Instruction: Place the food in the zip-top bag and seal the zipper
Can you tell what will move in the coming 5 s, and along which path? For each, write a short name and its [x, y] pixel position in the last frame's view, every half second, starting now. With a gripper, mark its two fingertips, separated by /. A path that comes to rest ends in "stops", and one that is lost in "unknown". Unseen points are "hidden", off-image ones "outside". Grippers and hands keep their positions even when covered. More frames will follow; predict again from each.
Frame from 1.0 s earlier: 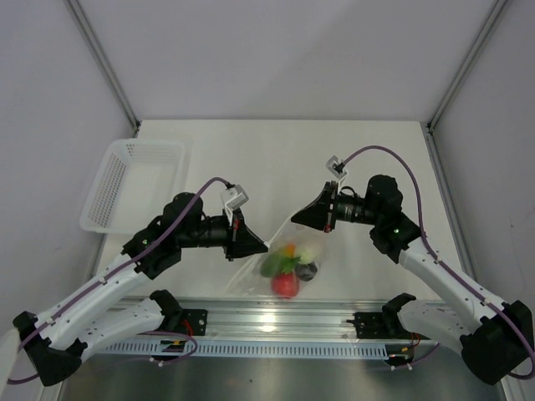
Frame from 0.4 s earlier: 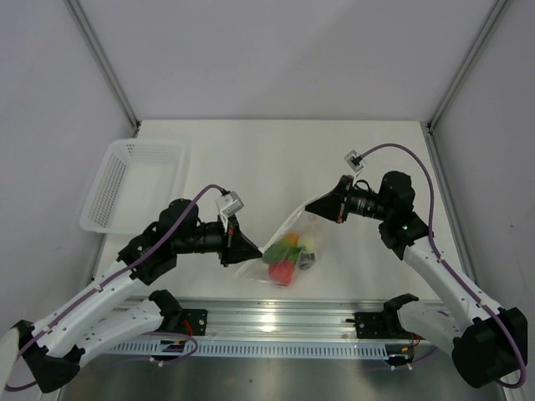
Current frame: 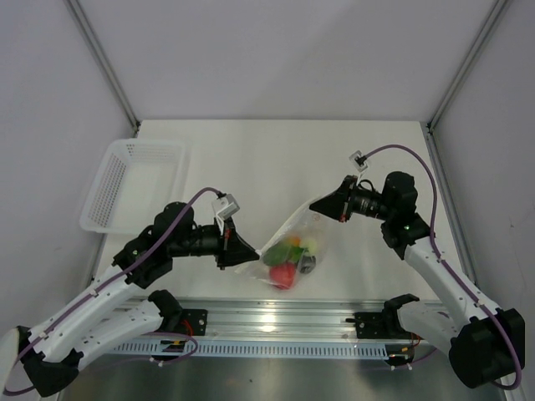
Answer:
clear zip-top bag: [290, 250] [293, 246] [293, 246] [293, 248] [292, 248] [292, 224] [303, 208] stops
red toy tomato: [283, 275] [283, 275] [283, 273] [284, 274] [284, 276] [287, 257] [286, 231] [288, 220] stops
green and orange toy mango: [281, 251] [282, 250] [283, 249] [283, 249] [283, 251] [291, 236] [297, 213] [300, 204] stops
dark round toy fruit: [305, 263] [305, 262] [306, 262] [306, 264] [308, 267] [311, 252] [310, 232] [311, 224] stops
white toy radish with green leaves: [306, 247] [308, 245] [308, 243] [309, 245] [309, 248] [313, 231] [327, 218] stops
robot's left gripper: [258, 255]/[258, 255] [254, 257]/[254, 257] [250, 259]/[250, 259] [250, 260]/[250, 260] [239, 240]/[258, 249] [225, 232]/[247, 241] [219, 238]/[241, 248] [217, 241]/[240, 250] [222, 242]/[244, 251] [237, 235]/[259, 243] [245, 242]/[263, 249]
robot's right gripper: [310, 205]/[310, 205] [315, 201]/[315, 201] [317, 200]/[317, 200] [317, 201]/[317, 201] [307, 210]/[307, 210] [316, 185]/[316, 185] [331, 177]/[331, 177] [331, 179]/[336, 182] [330, 159]/[353, 168] [319, 209]/[347, 210] [323, 253]/[348, 255]

